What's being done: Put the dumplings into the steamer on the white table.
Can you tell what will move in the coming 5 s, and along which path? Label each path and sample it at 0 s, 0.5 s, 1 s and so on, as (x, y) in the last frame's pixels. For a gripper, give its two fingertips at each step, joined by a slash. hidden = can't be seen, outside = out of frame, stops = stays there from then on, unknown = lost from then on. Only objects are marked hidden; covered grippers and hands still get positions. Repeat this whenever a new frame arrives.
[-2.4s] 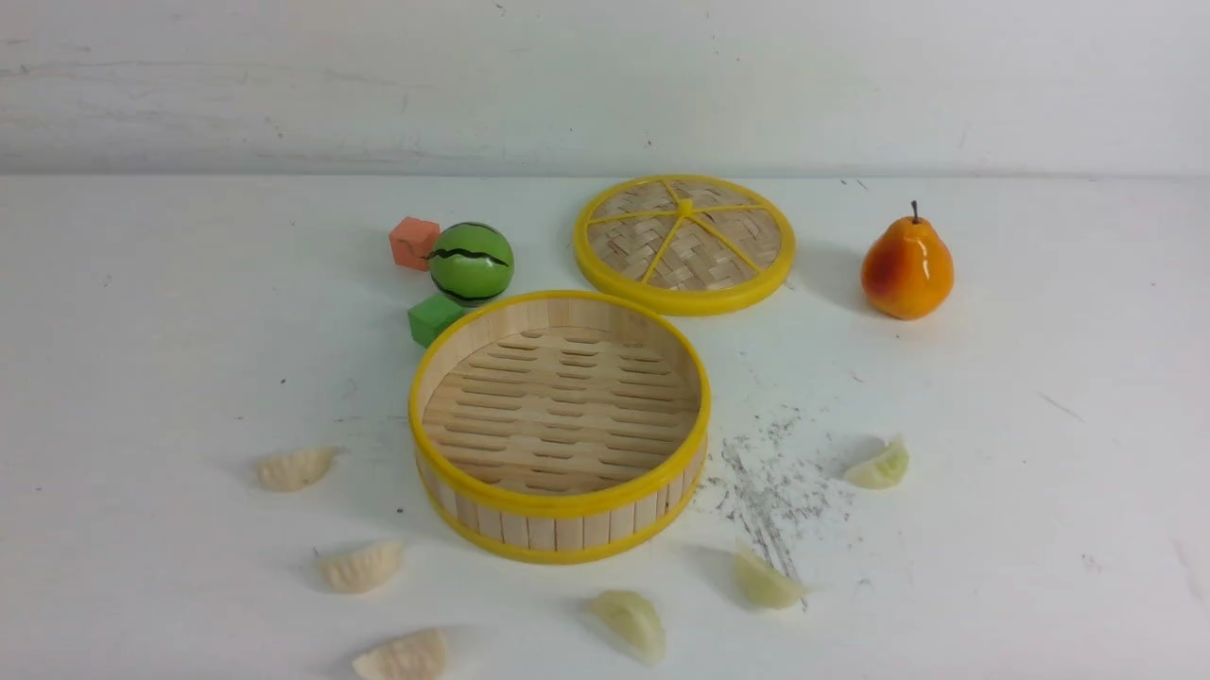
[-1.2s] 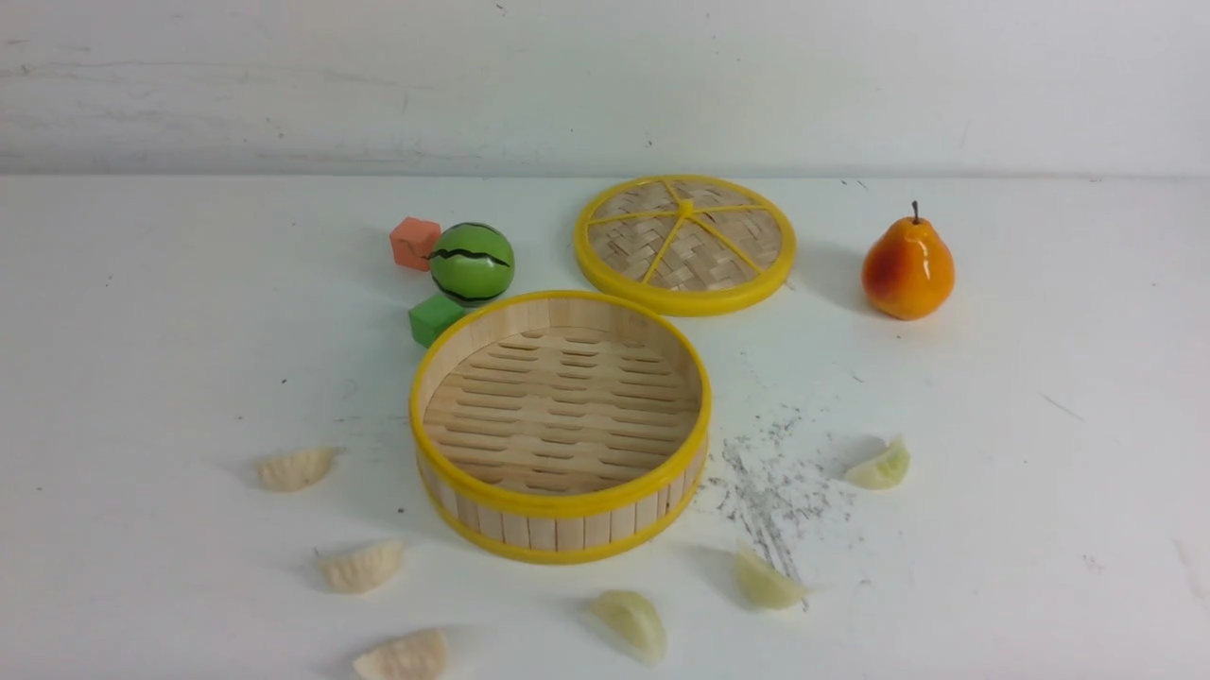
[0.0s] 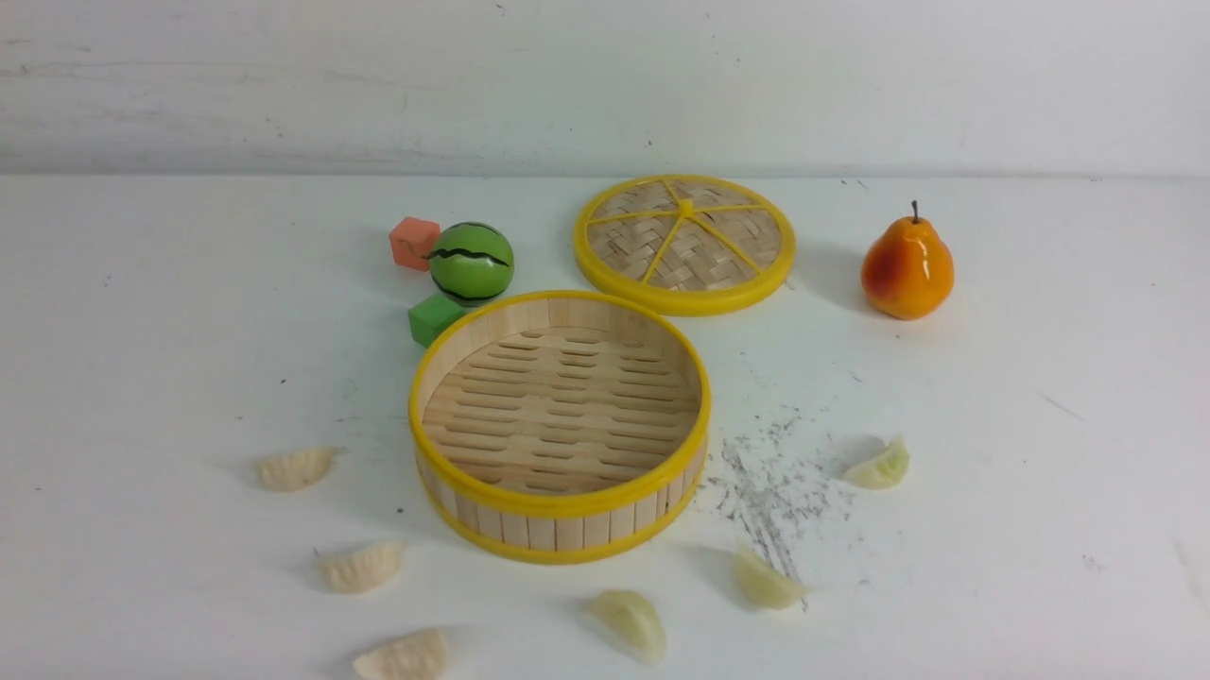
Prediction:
white dumpling: (295, 468) (295, 468) (295, 468) (295, 468) (295, 468) (295, 468) (295, 468) (297, 468) (260, 408) (407, 293) (582, 381)
robot's left gripper: outside outside (56, 661)/(45, 629) (35, 600)/(7, 570) (101, 452)/(101, 452) (119, 389)/(120, 389) (211, 386)/(265, 408) (276, 453)/(314, 483) (295, 455)/(309, 463) (492, 270)/(514, 272) (648, 368)/(668, 370)
robot's right gripper: outside outside outside outside (1175, 438)/(1175, 438) (1042, 498)/(1043, 497) (1030, 504)/(1031, 503) (1029, 504)/(1032, 502) (1015, 509)/(1018, 506) (1013, 508)/(1017, 505) (1006, 521)/(1011, 517)

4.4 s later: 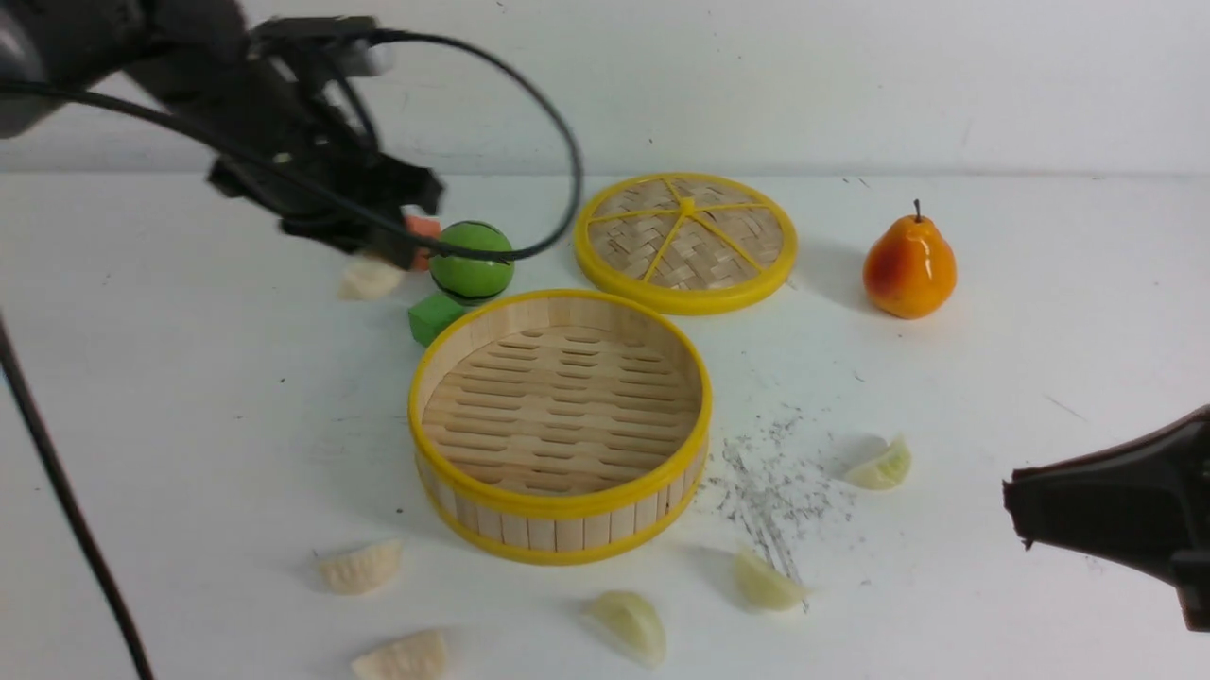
white dumpling: (372, 276) (547, 363) (619, 396) stops
white dumpling: (359, 567) (359, 567) (359, 567) (359, 567) hidden hidden (363, 451) (474, 400) (557, 377) (570, 390) (571, 385)
robot's left gripper: (388, 260)/(409, 263) (660, 350)/(682, 352) (590, 366)/(650, 374) (429, 249)/(521, 273) (247, 494)/(316, 534) (336, 529)/(387, 575) (342, 568)/(363, 583) (483, 286)/(513, 285) (568, 378)/(594, 381) (566, 386)/(600, 389) (476, 225)/(550, 238)
robot's right gripper: (1014, 509)/(1017, 505) (1009, 522)/(1013, 518) (1006, 527)/(1012, 521) (1010, 528)/(1017, 521) (995, 517)/(1004, 508) (994, 532)/(1003, 521) stops

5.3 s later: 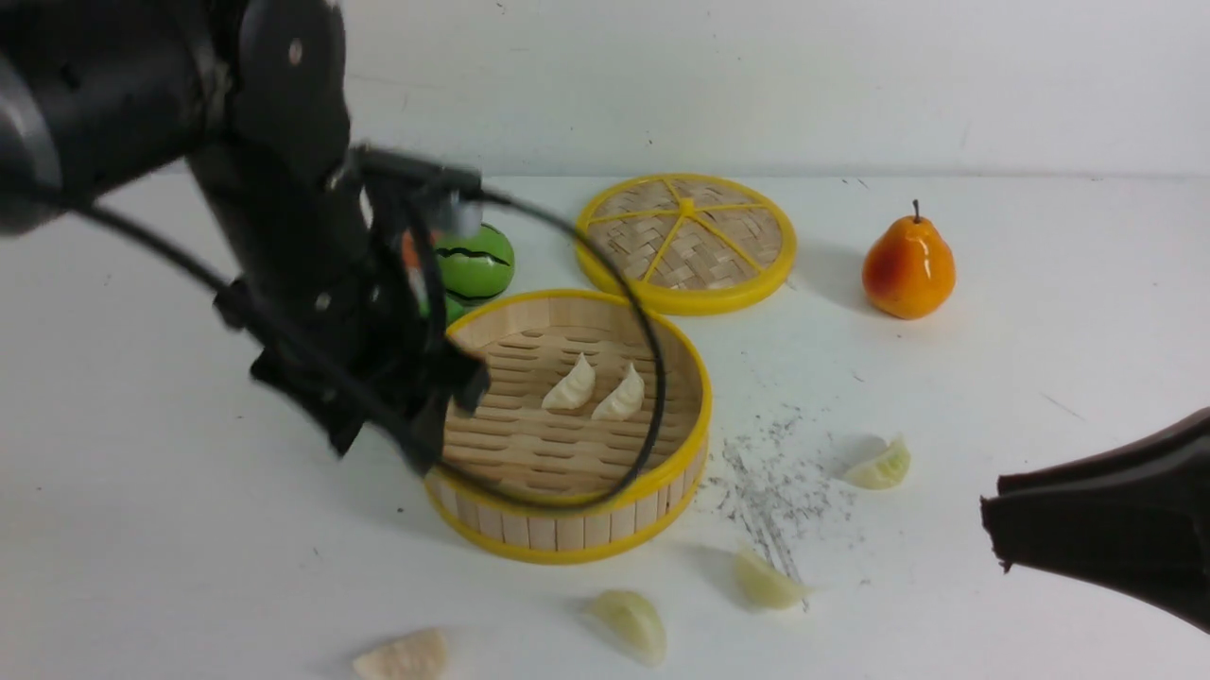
white dumpling: (401, 657) (401, 657) (423, 632) (444, 501) (509, 365) (504, 368) (505, 369) (516, 366) stops
robot's left gripper: (359, 421)/(428, 447) (364, 622)/(408, 673) (399, 642)/outside (440, 446)/(474, 463) (495, 357)/(530, 363) (487, 377)/(531, 384) (423, 286)/(489, 301) (193, 223)/(194, 223) outside outside outside
robot's right gripper: (991, 527)/(1003, 511) (984, 529)/(996, 512) (985, 542)/(996, 524) (985, 544)/(996, 526) (985, 542)/(996, 523) (984, 542)/(996, 523) (986, 503)/(1000, 485) (1048, 415)/(1058, 400) (923, 502)/(925, 499) (652, 601)/(668, 578) (618, 615)/(686, 549)

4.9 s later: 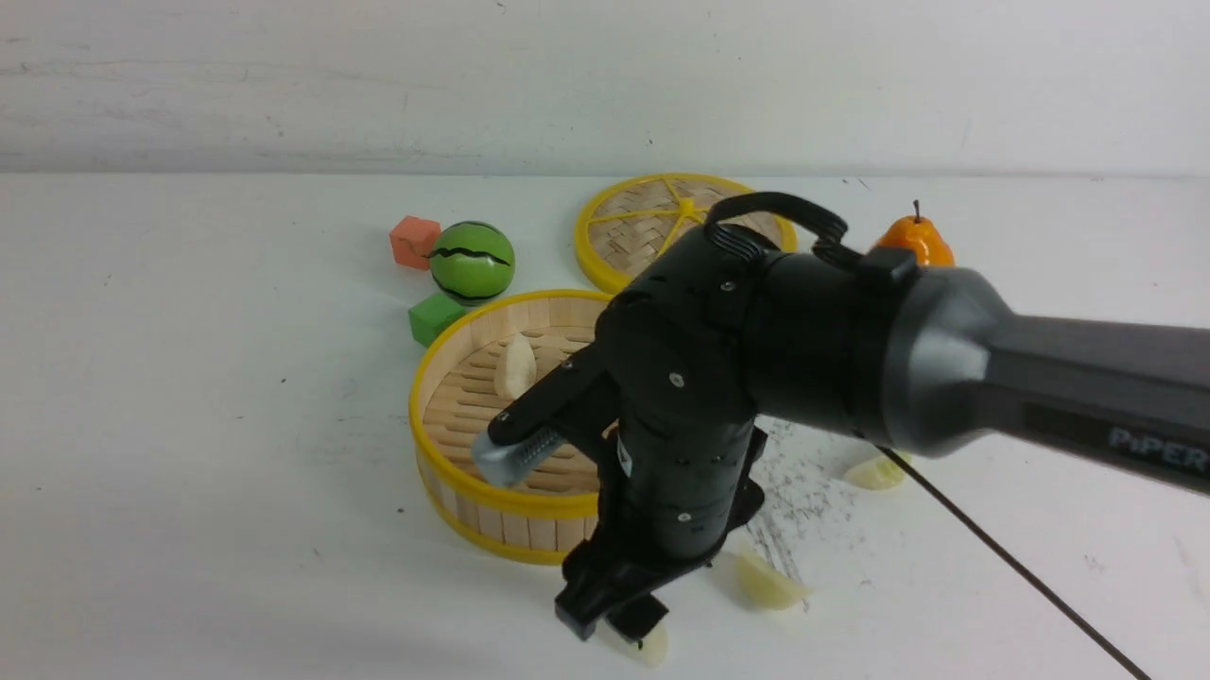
pale green dumpling: (630, 621) (635, 627) (607, 529) (579, 497) (550, 464) (539, 451) stops
pale green dumpling: (766, 582) (766, 582) (766, 582) (766, 582) (766, 582) (766, 582) (766, 582) (768, 589) (707, 449) (625, 405) (600, 439)
robot's right gripper: (618, 625)/(684, 554) (604, 646)/(655, 595) (593, 550)/(622, 521) (508, 442)/(543, 426) (510, 452)/(574, 430) (620, 424)/(686, 385) (716, 591)/(769, 549) (726, 622)/(771, 585) (689, 470)/(722, 449) (588, 418)/(622, 406) (592, 440)/(651, 419)

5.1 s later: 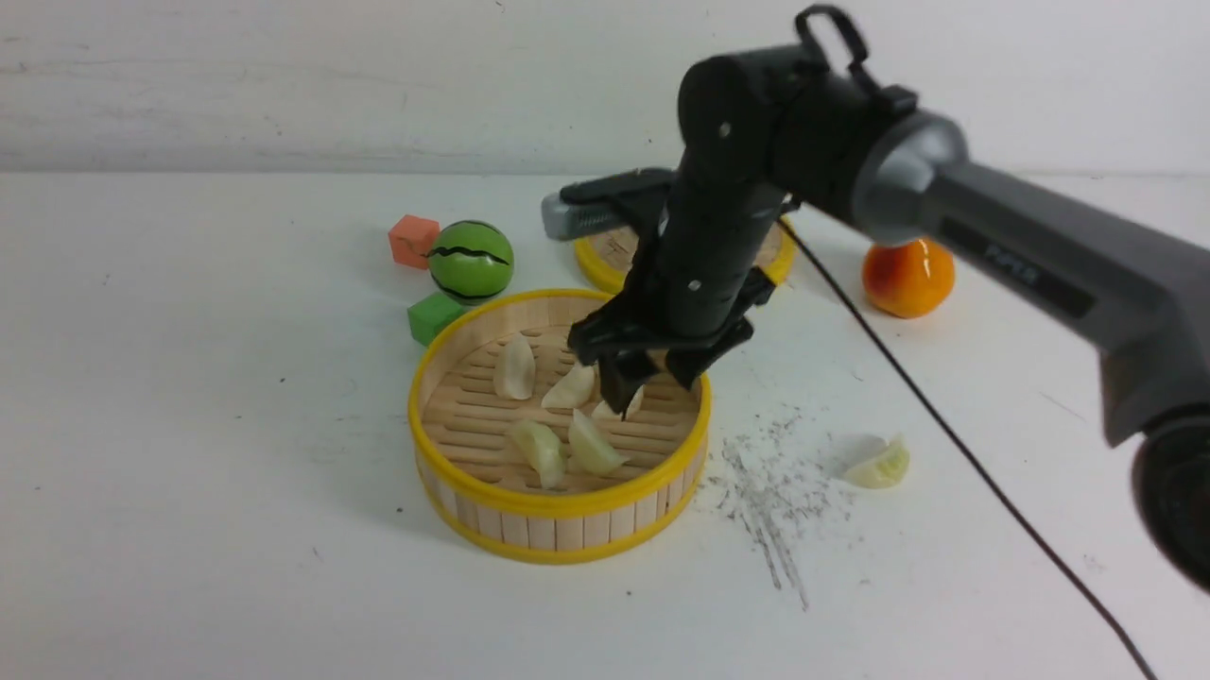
pale green dumpling: (879, 465) (879, 465) (879, 465) (881, 469) (795, 413) (654, 355) (638, 415) (624, 436) stops
robot's right gripper: (612, 402)/(674, 379) (902, 412)/(966, 400) (843, 430)/(907, 437) (860, 489)/(914, 491) (851, 440)/(878, 437) (639, 369)/(665, 357) (632, 426)/(670, 409) (690, 261)/(714, 249) (833, 251)/(833, 251) (1110, 228)/(1111, 227) (1118, 228)/(1120, 226)

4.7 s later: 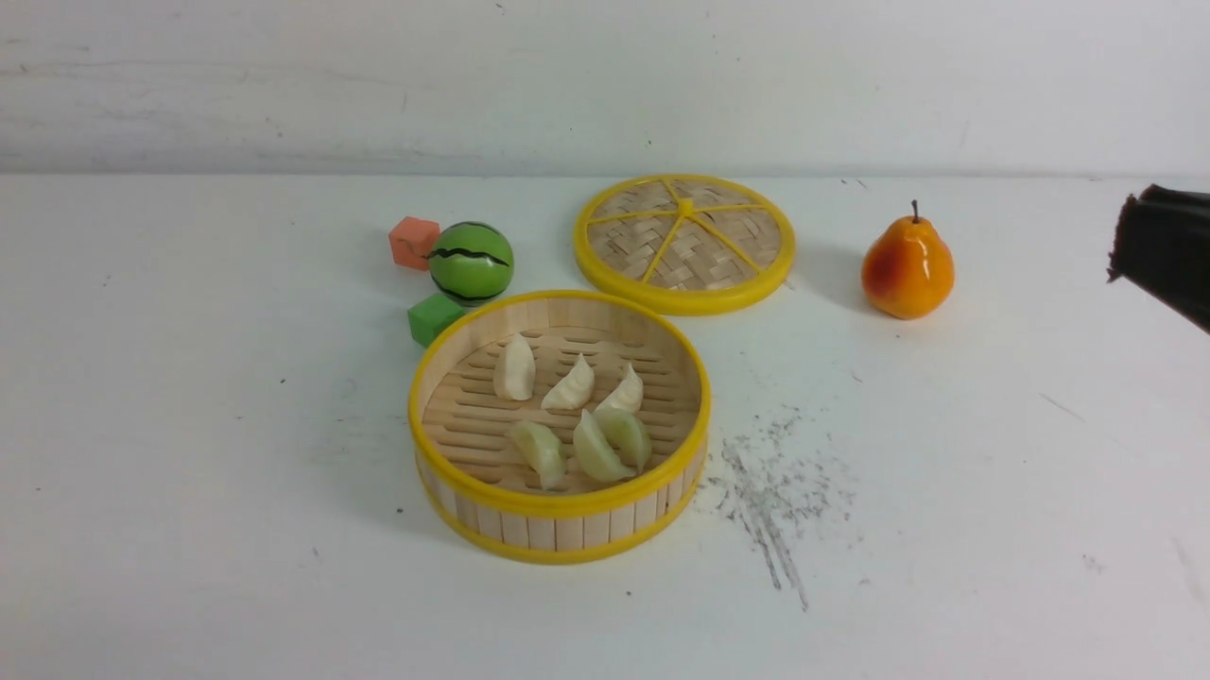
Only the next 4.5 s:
robot's right gripper: (1117, 228)/(1119, 227) (1112, 247)/(1114, 246) outside outside stops

